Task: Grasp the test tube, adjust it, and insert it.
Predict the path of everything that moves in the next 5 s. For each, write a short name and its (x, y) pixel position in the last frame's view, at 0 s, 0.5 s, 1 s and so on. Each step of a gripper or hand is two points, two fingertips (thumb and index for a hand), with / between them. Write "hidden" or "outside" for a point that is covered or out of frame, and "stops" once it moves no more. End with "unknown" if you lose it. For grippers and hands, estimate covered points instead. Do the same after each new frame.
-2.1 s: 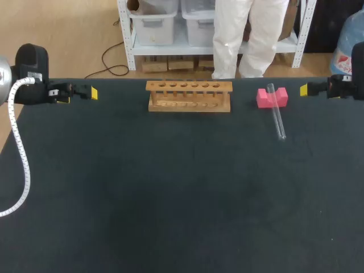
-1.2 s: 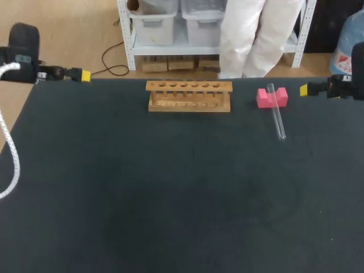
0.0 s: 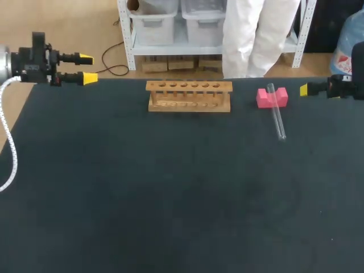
right gripper: (300, 91)/(328, 96) (300, 91)/(328, 96) (304, 98)/(331, 98) (290, 100)/(314, 101) (275, 102)/(296, 103) (263, 106)/(283, 106) (260, 115)/(282, 115) (264, 117)/(285, 117) (266, 118)/(286, 117) (271, 118)/(283, 116) (275, 116)/(281, 114)

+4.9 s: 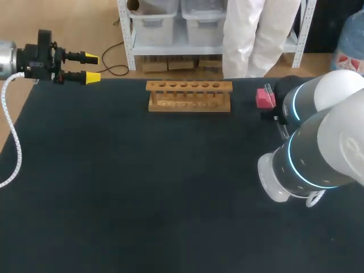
clear glass test tube: (276, 112) (276, 103) (281, 92) (274, 86) (256, 82) (240, 78) (229, 80) (215, 86) (209, 90) (209, 95) (208, 96)
right gripper: (275, 118)/(282, 116) (274, 109)/(281, 107) (279, 99)/(286, 97) (271, 93)/(279, 91) (254, 88)/(261, 87) (237, 84)/(245, 83) (227, 85)/(234, 84) (213, 92)/(220, 90) (206, 96)/(214, 94) (206, 100)/(213, 98) (205, 100)/(213, 99)
human hand: outside outside outside outside outside outside (245, 4)/(238, 2) (224, 23)/(218, 36) (218, 38)/(213, 48) (222, 39)/(222, 49) (222, 39)/(221, 48)

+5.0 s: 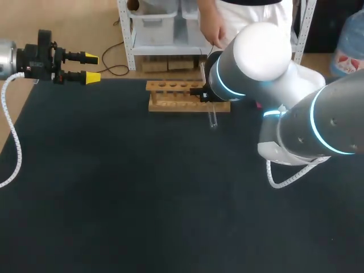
clear glass test tube: (208, 96) (207, 96) (211, 90) (215, 84) (220, 80) (223, 80) (223, 79) (222, 79) (222, 79) (217, 85) (210, 90)
right gripper: (205, 100)/(213, 99) (204, 101)/(212, 100) (208, 95)/(216, 94) (212, 89)/(220, 88) (216, 85)/(224, 84) (220, 85)/(228, 85) (220, 86)/(228, 85) (220, 86)/(227, 85) (220, 86)/(227, 85) (214, 90)/(222, 89) (207, 95)/(214, 94)
human hand: (222, 39)/(221, 48) (221, 38)/(221, 47) (206, 40)/(207, 49) (191, 42)/(192, 51) (198, 45)/(202, 61) (216, 63)/(216, 92) (221, 68)/(222, 99) (221, 68)/(224, 98) (187, 15)/(187, 33) outside outside

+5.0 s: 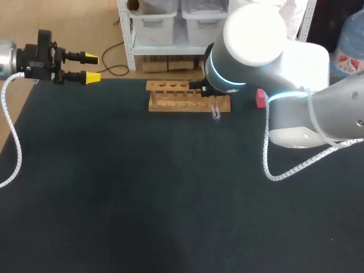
clear glass test tube: (210, 90) (206, 92) (205, 92) (204, 95) (202, 97) (205, 90) (212, 84) (217, 80) stops
right gripper: (207, 95)/(214, 94) (204, 97)/(212, 95) (202, 97)/(210, 95) (201, 101)/(209, 100) (200, 104)/(208, 102) (202, 98)/(210, 97) (209, 93)/(217, 92) (214, 88)/(222, 88) stops
human hand: outside outside outside outside outside outside (198, 9)/(198, 16) (183, 26)/(182, 32) (180, 34)/(179, 40) (201, 58)/(199, 81) (213, 67)/(213, 100)

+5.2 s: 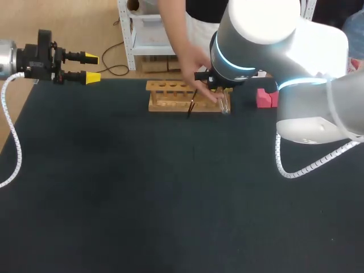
clear glass test tube: (218, 81) (218, 80) (218, 81) (213, 84) (207, 85) (204, 88) (204, 91) (203, 93) (202, 94) (203, 92) (206, 76)
right gripper: (216, 90)/(224, 89) (216, 90)/(224, 89) (215, 90)/(223, 90) (211, 93)/(219, 91) (205, 93)/(213, 91) (202, 96)/(210, 94) (201, 99)/(209, 97) (201, 100)/(208, 98) (200, 101)/(208, 100) (200, 99)/(208, 97) (204, 83)/(212, 81)
human hand: (215, 67)/(217, 102) (209, 58)/(211, 90) (191, 21)/(193, 34) (215, 3)/(212, 9) outside outside outside outside outside outside outside

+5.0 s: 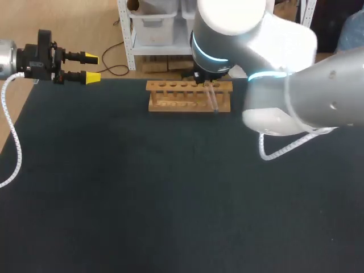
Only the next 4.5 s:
clear glass test tube: (206, 76) (213, 55) (215, 50) (215, 47) (215, 48) (214, 43) (209, 45) (204, 47) (203, 50) (205, 53)
right gripper: (204, 83)/(212, 81) (210, 60)/(218, 59) (212, 54)/(220, 53) (211, 50)/(220, 48) (211, 48)/(220, 47) (209, 42)/(219, 41) (204, 44)/(213, 43) (199, 45)/(208, 45) (198, 49)/(207, 49) (200, 52)/(210, 52)

